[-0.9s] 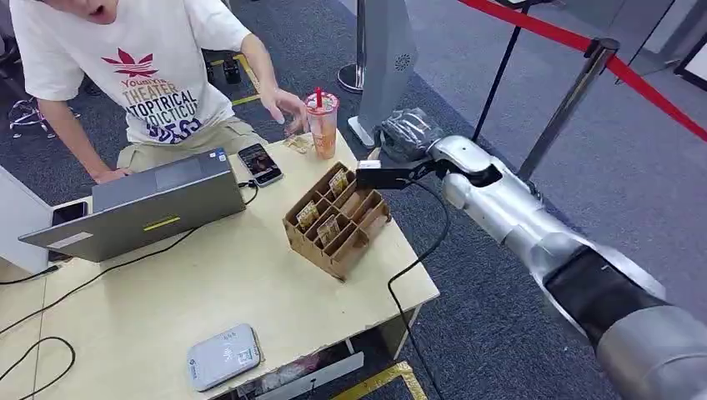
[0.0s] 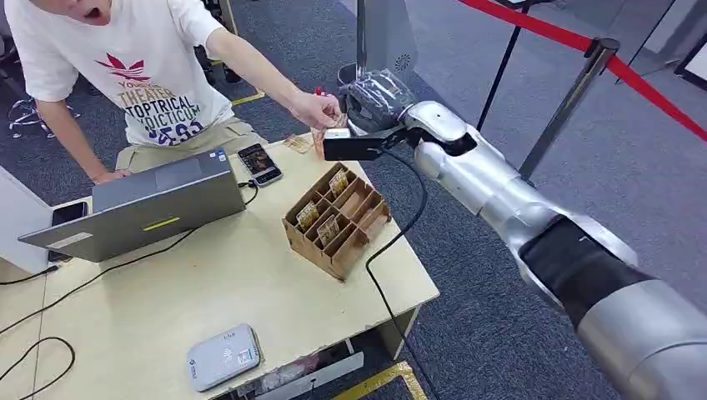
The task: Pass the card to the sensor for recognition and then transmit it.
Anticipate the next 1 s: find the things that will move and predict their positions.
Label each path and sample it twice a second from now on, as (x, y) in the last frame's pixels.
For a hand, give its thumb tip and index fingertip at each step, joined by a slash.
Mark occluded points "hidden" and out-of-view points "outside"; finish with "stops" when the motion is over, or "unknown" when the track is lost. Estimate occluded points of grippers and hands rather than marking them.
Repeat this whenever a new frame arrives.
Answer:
small tan card: (340, 125) (316, 139) (271, 138)
robot hand: (349, 125)/(342, 108) (330, 145)/(317, 118) (334, 190)/(313, 130)
human hand on the right: (334, 124)/(340, 117) (310, 137)/(317, 129) (279, 139)/(289, 146)

